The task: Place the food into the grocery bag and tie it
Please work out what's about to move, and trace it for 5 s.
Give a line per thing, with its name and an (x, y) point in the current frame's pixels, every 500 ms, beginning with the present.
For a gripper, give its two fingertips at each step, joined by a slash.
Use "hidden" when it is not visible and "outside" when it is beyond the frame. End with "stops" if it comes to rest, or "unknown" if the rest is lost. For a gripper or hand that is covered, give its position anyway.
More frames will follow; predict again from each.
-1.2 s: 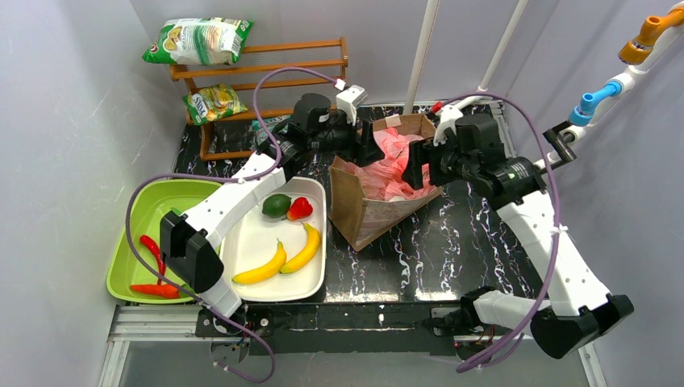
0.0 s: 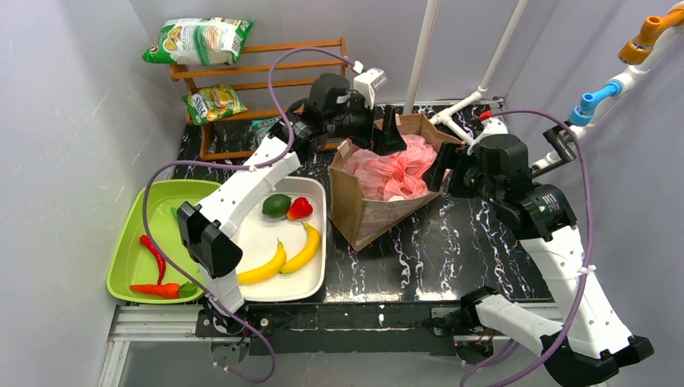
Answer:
brown paper grocery bag: (386, 180) (386, 180) (386, 180) (386, 180) (386, 180) (386, 180) (387, 181) (389, 173) (393, 170) (400, 175) (406, 181)
pink plastic bag: (392, 168) (392, 166) (392, 166) (393, 166) (394, 166) (393, 167) (394, 170) (397, 162) (400, 159) (404, 164) (409, 169)
robot's left gripper: (382, 135)/(405, 146) (343, 122)/(369, 127) (344, 142)/(366, 146) (347, 145)/(366, 148) (351, 147)/(360, 148) (355, 149)/(356, 149) (370, 173)/(372, 173) (373, 159)/(375, 159) (373, 164)/(374, 163) (378, 176)/(393, 168) (355, 162)/(379, 153)
robot's right gripper: (426, 174)/(455, 178) (427, 179)/(455, 190) (426, 184)/(444, 193) (433, 190)/(433, 190) (435, 192)/(435, 192) (431, 186)/(431, 186) (428, 171)/(428, 171) (430, 155)/(430, 155) (426, 151)/(426, 151) (421, 151)/(421, 151) (426, 155)/(432, 155)

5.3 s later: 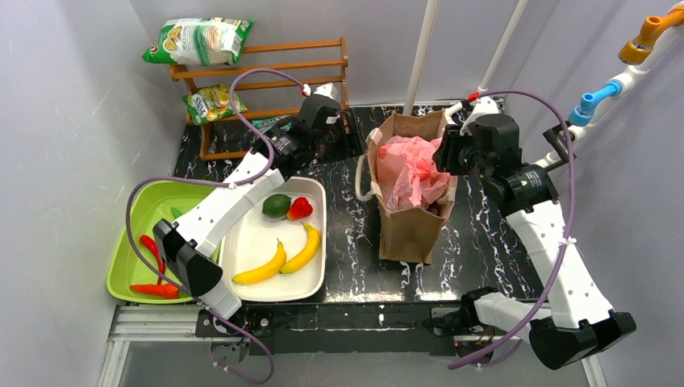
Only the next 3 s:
brown paper grocery bag: (410, 185) (410, 185) (410, 185) (410, 185) (405, 191) (401, 195) (399, 197)
pink plastic bag: (411, 172) (411, 172) (411, 172) (411, 172) (406, 179) (404, 183) (402, 185)
robot's left gripper: (343, 152)/(366, 147) (357, 154)/(374, 151) (369, 162)/(375, 161) (373, 163)/(374, 162) (367, 169)/(368, 169) (352, 166)/(380, 161) (309, 153)/(331, 136)
robot's right gripper: (436, 155)/(449, 155) (444, 164)/(458, 165) (446, 173)/(458, 173) (447, 175)/(447, 175) (443, 183)/(443, 183) (432, 180)/(453, 182) (433, 155)/(460, 160)

